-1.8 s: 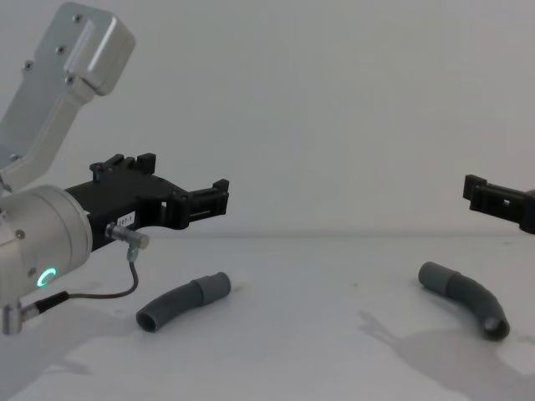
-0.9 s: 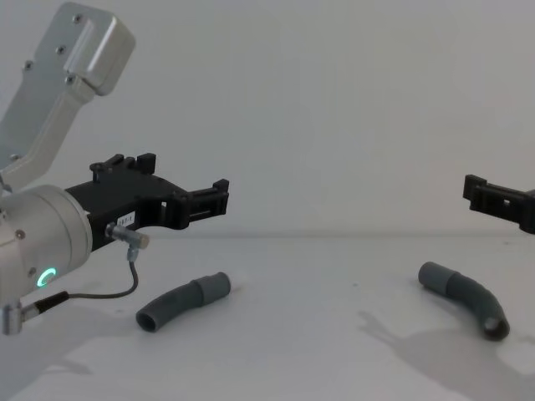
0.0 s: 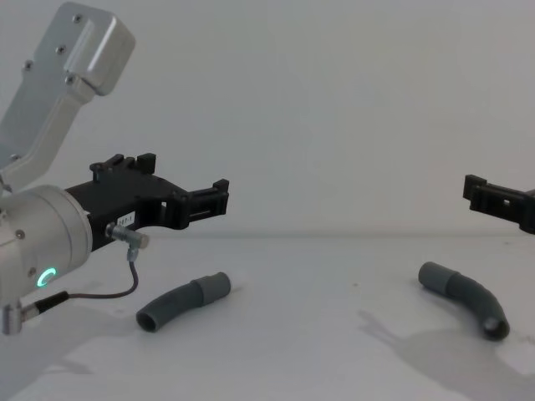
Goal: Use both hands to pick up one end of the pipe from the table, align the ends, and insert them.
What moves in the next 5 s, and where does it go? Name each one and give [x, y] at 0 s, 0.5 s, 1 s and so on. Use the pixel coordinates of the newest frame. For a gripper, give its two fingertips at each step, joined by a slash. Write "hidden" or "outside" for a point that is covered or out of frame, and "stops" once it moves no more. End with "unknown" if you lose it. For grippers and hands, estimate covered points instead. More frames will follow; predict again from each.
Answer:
robot's left gripper: [152, 158]/[222, 186] [153, 159]/[222, 186] [172, 186]/[235, 218] [176, 214]/[230, 248] [173, 233]/[221, 265] [174, 250]/[218, 279] [180, 260]/[222, 286] [187, 270]/[227, 297] [191, 279]/[230, 307] [201, 283]/[229, 304] [203, 285]/[227, 303]

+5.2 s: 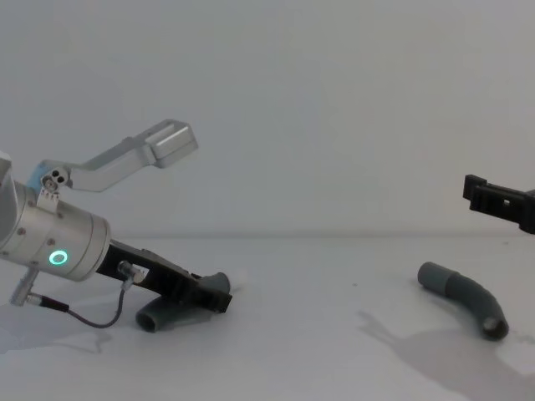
robot's right gripper: [468, 185]/outside [468, 185]/outside [468, 185]/outside [468, 185]/outside [468, 185]/outside [464, 183]/outside [449, 194]/[515, 174] [444, 207]/[507, 189] [439, 241]/[500, 226] [432, 270]/[492, 252] [425, 288]/[483, 270]

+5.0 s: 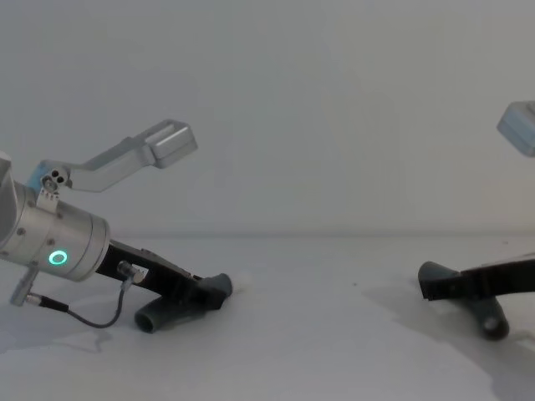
gray corrugated pipe with white connector: [190, 300] [190, 300] [190, 300] [190, 300] [190, 300] [190, 300] [194, 272] [201, 227] [202, 213] [206, 205] [219, 217]
gray corrugated pipe with gray socket: [466, 296] [466, 296] [466, 296] [455, 299] [451, 301] [451, 301] [456, 264] [458, 207] [453, 208] [448, 213] [438, 236]
robot's left gripper: [207, 289]/[221, 299] [207, 289]/[221, 299] [207, 289]/[221, 299] [207, 289]/[221, 299] [207, 289]/[221, 299] [207, 288]/[221, 299] [213, 261]/[226, 273] [222, 216]/[233, 230] [224, 197]/[231, 213] [234, 192]/[236, 210] [248, 203]/[248, 222]
robot's right gripper: [425, 288]/[483, 270] [420, 300]/[478, 284] [421, 305]/[477, 289] [433, 303]/[465, 294] [442, 300]/[458, 296] [442, 300]/[458, 296] [443, 266]/[459, 261] [445, 210]/[460, 203] [441, 190]/[453, 181] [431, 221]/[438, 208] [417, 280]/[420, 263]

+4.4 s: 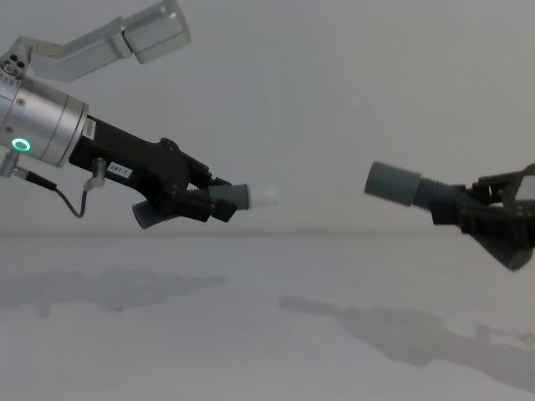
gray corrugated pipe with white connector: [204, 202] [216, 214] [228, 226] [241, 238] [243, 246] [240, 244] [240, 241] [238, 236] [240, 224] [241, 217] [239, 211]
gray corrugated pipe with gray socket: [450, 208] [440, 232] [430, 255] [420, 279] [419, 274] [417, 276] [410, 271] [401, 259] [396, 255] [393, 249] [392, 239]
robot's left gripper: [231, 191]/[234, 209] [245, 200]/[246, 219] [259, 216]/[258, 235] [271, 228]/[269, 247] [275, 239]/[272, 259] [271, 238]/[267, 257] [271, 235]/[268, 254] [268, 231]/[265, 250] [271, 218]/[269, 236] [272, 209]/[270, 228] [270, 207]/[269, 225]
robot's right gripper: [434, 209]/[442, 197] [420, 271]/[423, 255] [409, 291]/[412, 274] [405, 286]/[408, 270] [402, 281]/[407, 265] [403, 281]/[408, 266] [396, 278]/[401, 263] [388, 264]/[393, 250] [381, 261]/[387, 246] [377, 254]/[383, 240] [375, 240]/[381, 227]

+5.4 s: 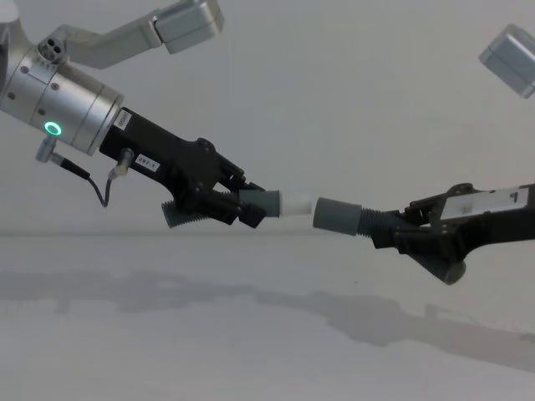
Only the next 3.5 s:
gray corrugated pipe with white connector: [236, 205] [234, 202] [233, 207] [234, 210] [241, 211] [248, 215] [252, 218] [253, 220]
robot's left gripper: [265, 198]/[264, 216] [264, 193]/[263, 211] [262, 198]/[262, 215] [263, 204]/[262, 221] [269, 205]/[268, 222] [278, 208]/[276, 225] [282, 213]/[280, 230] [283, 215]/[281, 232]

